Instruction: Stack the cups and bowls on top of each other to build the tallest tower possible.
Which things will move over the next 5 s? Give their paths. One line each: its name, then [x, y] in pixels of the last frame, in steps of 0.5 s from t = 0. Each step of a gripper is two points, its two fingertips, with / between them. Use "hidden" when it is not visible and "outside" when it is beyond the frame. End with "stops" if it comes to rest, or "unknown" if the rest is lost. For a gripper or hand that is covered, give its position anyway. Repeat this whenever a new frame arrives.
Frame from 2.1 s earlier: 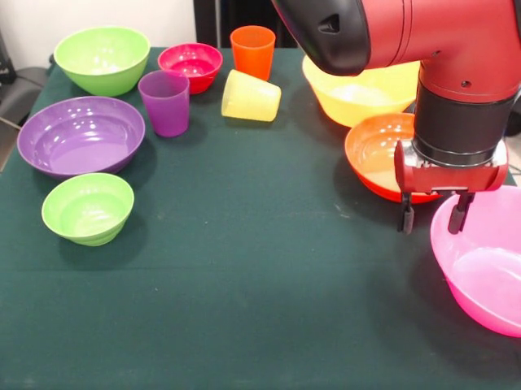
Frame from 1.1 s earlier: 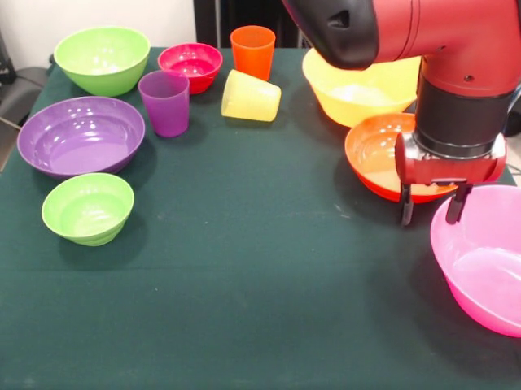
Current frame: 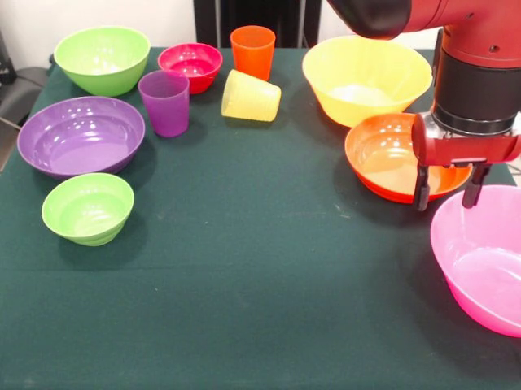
large pink bowl: [518, 262] [518, 262] [518, 262] [518, 262] [517, 263] [516, 263] [519, 263] [519, 264] [510, 267] [479, 275] [444, 282]
robot gripper: [421, 210]/[469, 206] [420, 215]/[468, 212] [416, 237]/[464, 236] [407, 257]/[455, 257] [407, 263]/[448, 264] [422, 262]/[444, 263] [436, 259]/[457, 259] [433, 260]/[455, 260] [417, 262]/[438, 263] [380, 268]/[401, 269] [345, 271]/[364, 273]

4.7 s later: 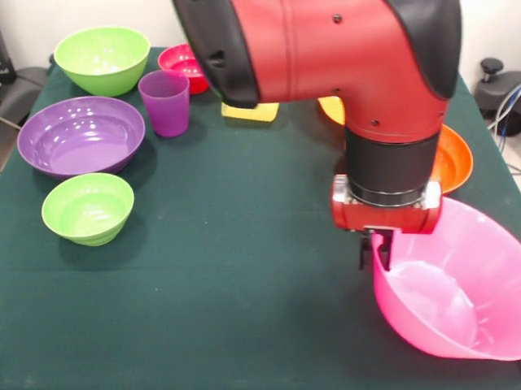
large pink bowl: [465, 279] [430, 284] [419, 280] [377, 242] [339, 231] [337, 235] [352, 234] [343, 232] [319, 236] [312, 234] [304, 240]
robot gripper: [365, 270]/[385, 271] [332, 272]/[350, 274] [325, 261]/[342, 263] [287, 237]/[305, 237] [251, 228]/[269, 228] [249, 229]/[266, 230] [265, 231]/[283, 230] [256, 231]/[274, 230] [231, 232]/[248, 233] [223, 232]/[240, 232] [212, 232]/[247, 232]

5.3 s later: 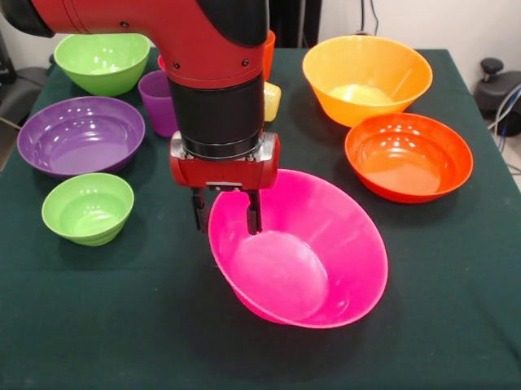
large pink bowl: [298, 249] [298, 248] [294, 250] [276, 257] stops
robot gripper: [203, 232]/[255, 233] [203, 232]/[254, 233] [200, 227]/[252, 228] [182, 191]/[238, 192] [151, 125]/[218, 125] [195, 128]/[264, 127] [254, 143]/[316, 140] [262, 133]/[318, 131] [231, 126]/[288, 124] [221, 125]/[278, 123] [224, 121]/[281, 120]

